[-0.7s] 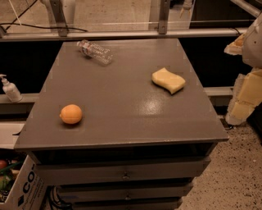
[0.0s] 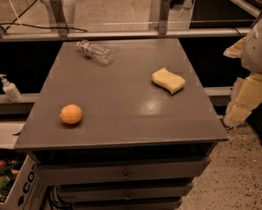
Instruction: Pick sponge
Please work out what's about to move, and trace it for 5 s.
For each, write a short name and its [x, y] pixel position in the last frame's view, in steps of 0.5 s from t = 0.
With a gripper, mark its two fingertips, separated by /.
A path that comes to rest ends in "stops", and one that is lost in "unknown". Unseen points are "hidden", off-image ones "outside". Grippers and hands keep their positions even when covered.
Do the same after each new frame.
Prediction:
yellow sponge: [168, 81] [168, 81] [168, 81] [168, 81] [168, 81] [168, 81] [168, 81] [167, 81] [165, 82] [163, 71] [163, 56]
robot gripper: [230, 124]/[228, 113] [218, 118]/[217, 108] [206, 111]/[206, 102] [194, 106]/[196, 97] [183, 101]/[186, 93] [173, 97]/[176, 89] [165, 94]/[170, 86] [161, 93]/[167, 84] [162, 91]/[168, 82] [163, 80]/[167, 71] [164, 66]/[168, 56]

